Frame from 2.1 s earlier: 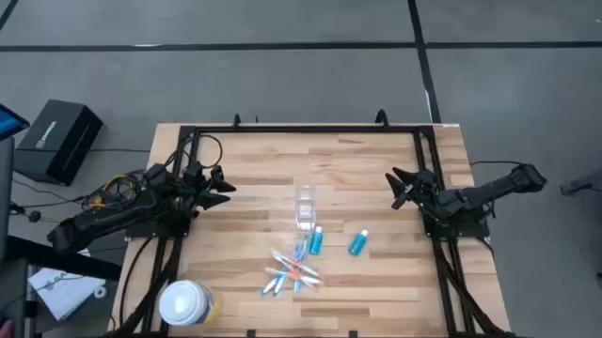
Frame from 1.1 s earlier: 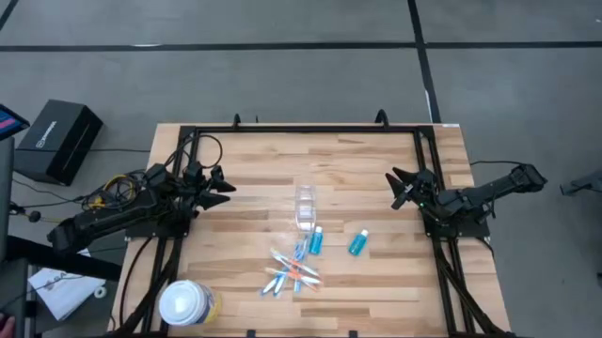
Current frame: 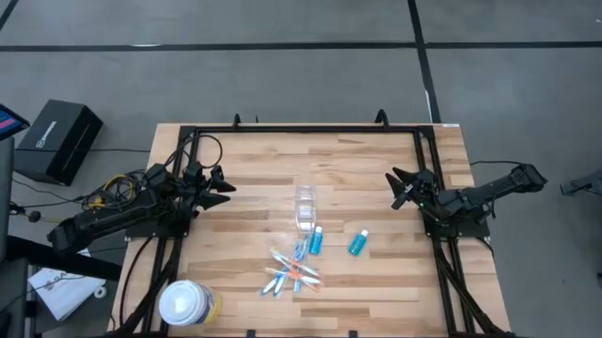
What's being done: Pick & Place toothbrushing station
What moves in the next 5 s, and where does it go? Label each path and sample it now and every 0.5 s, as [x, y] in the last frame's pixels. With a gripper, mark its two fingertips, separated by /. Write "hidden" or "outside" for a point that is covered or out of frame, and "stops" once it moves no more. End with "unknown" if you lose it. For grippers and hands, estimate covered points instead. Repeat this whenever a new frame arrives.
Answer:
robot's left gripper: [237, 189]/[231, 197] [237, 189]/[231, 197] [237, 176]/[234, 184] [235, 164]/[234, 171] [234, 159]/[233, 166] [232, 157]/[228, 162] [271, 143]/[269, 153] [267, 162]/[269, 171] [247, 176]/[250, 184] [242, 165]/[245, 173] [241, 161]/[244, 168]
robot's right gripper: [386, 174]/[392, 168] [386, 174]/[392, 168] [386, 174]/[392, 168] [393, 164]/[398, 161] [393, 162]/[395, 161] [397, 160]/[393, 160] [388, 140]/[391, 133] [390, 175]/[398, 170] [380, 232]/[391, 231] [342, 226]/[353, 230] [340, 225]/[351, 228]

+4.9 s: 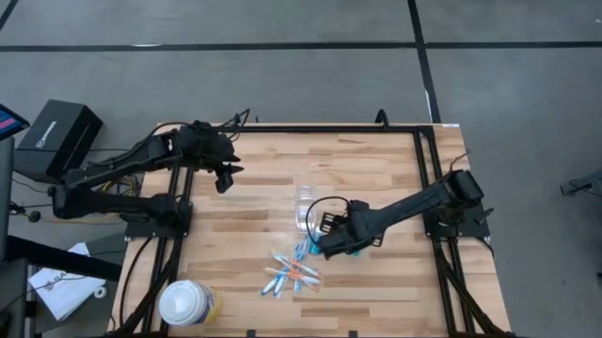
robot's left gripper: [241, 161]/[243, 169] [242, 162]/[244, 170] [243, 161]/[245, 169] [249, 162]/[250, 170] [253, 161]/[254, 168] [254, 163]/[255, 169] [250, 155]/[252, 161] stops
robot's right gripper: [341, 224]/[352, 228] [334, 216]/[345, 218] [338, 224]/[348, 228] [350, 224]/[360, 229] [361, 241]/[372, 245] [357, 236]/[367, 241] [359, 230]/[370, 235] [358, 231]/[368, 236] stops

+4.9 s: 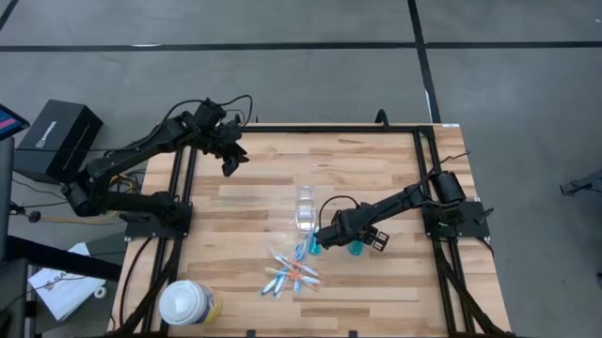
small blue mouthwash bottle: [357, 243] [357, 242] [356, 241] [356, 239] [356, 239] [354, 239] hidden hidden hidden [309, 151] [290, 164]
robot's left gripper: [247, 154]/[248, 160] [246, 154]/[248, 160] [246, 154]/[248, 160] [247, 154]/[248, 160] [248, 157]/[250, 162] [248, 157]/[250, 162] [249, 156]/[251, 161] [262, 132]/[264, 136] [267, 102]/[268, 105] [267, 100]/[267, 104] [268, 116]/[268, 121]
robot's right gripper: [359, 228]/[367, 232] [360, 229]/[365, 231] [360, 226]/[363, 227] [361, 218]/[363, 219] [356, 219]/[366, 223] [355, 226]/[364, 230] [357, 225]/[361, 227] [354, 183]/[359, 184] [325, 147]/[329, 145] [301, 141]/[303, 137] [282, 155]/[284, 151]

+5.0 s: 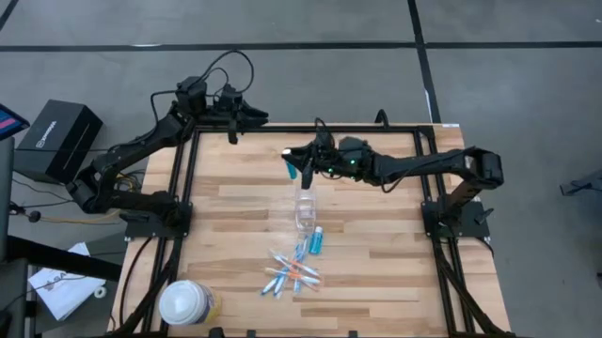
small blue mouthwash bottle: [290, 164] [295, 176] [302, 182] [308, 185] [311, 183] [305, 187] [305, 191] [308, 192] [309, 192] [315, 192] [318, 193]
robot's left gripper: [268, 116]/[268, 121] [267, 133]/[267, 138] [264, 145]/[264, 149] [268, 146]/[268, 151] [274, 145]/[274, 152] [270, 152]/[270, 159] [267, 160]/[267, 166] [267, 160]/[267, 166] [267, 160]/[267, 166] [267, 161]/[267, 167] [265, 165]/[265, 172]
robot's right gripper: [282, 155]/[284, 151] [288, 166]/[290, 163] [298, 173]/[300, 170] [303, 177]/[305, 174] [306, 175]/[307, 171] [300, 181]/[302, 177] [298, 184]/[300, 180] [302, 184]/[304, 180] [302, 185]/[304, 182] [306, 184]/[308, 181] [314, 187]/[316, 184]

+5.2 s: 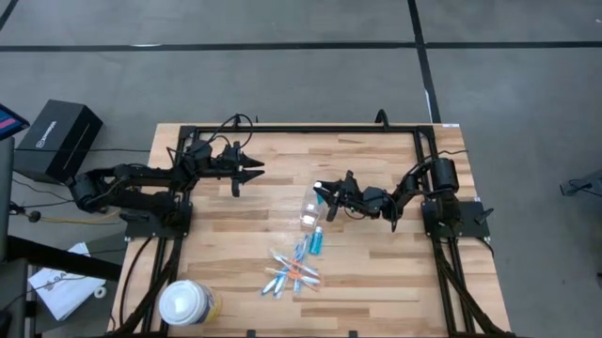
robot's left gripper: [265, 165]/[265, 171] [265, 165]/[265, 171] [265, 164]/[265, 170] [273, 145]/[272, 151] [274, 122]/[272, 126] [273, 145]/[267, 149] [267, 166]/[268, 172] [265, 165]/[267, 172] [260, 177]/[261, 183] stops
robot's right gripper: [314, 187]/[316, 183] [314, 188]/[317, 183] [315, 184]/[316, 182] [313, 160]/[313, 160] [327, 148]/[328, 146] [339, 184]/[341, 180] [334, 217]/[339, 216] [323, 228]/[329, 228] [314, 230]/[320, 230] stops

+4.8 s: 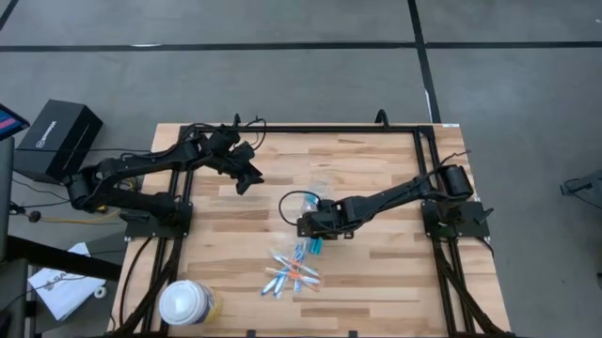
small blue mouthwash bottle: [316, 240] [314, 239] [314, 242] [313, 244] [310, 244] [306, 243] stops
wrapped blue toothbrush: [301, 264] [300, 264] [300, 264] [300, 264] [298, 263] [293, 261] stops
robot's left gripper: [262, 175]/[264, 181] [261, 178]/[262, 184] [261, 178]/[262, 184] [261, 179]/[262, 184] [261, 179]/[262, 185] [261, 179]/[262, 185] [260, 178]/[262, 184] [263, 185]/[262, 191] [265, 194]/[262, 199] [267, 211]/[266, 217] [269, 211]/[268, 216]
robot's right gripper: [313, 234]/[319, 234] [314, 230]/[320, 230] [314, 229]/[320, 230] [313, 230]/[319, 231] [309, 232]/[315, 233] [311, 231]/[313, 231] [311, 229]/[317, 230] [307, 222]/[319, 225] [314, 241]/[324, 247] [313, 238]/[325, 244] [309, 232]/[319, 240]

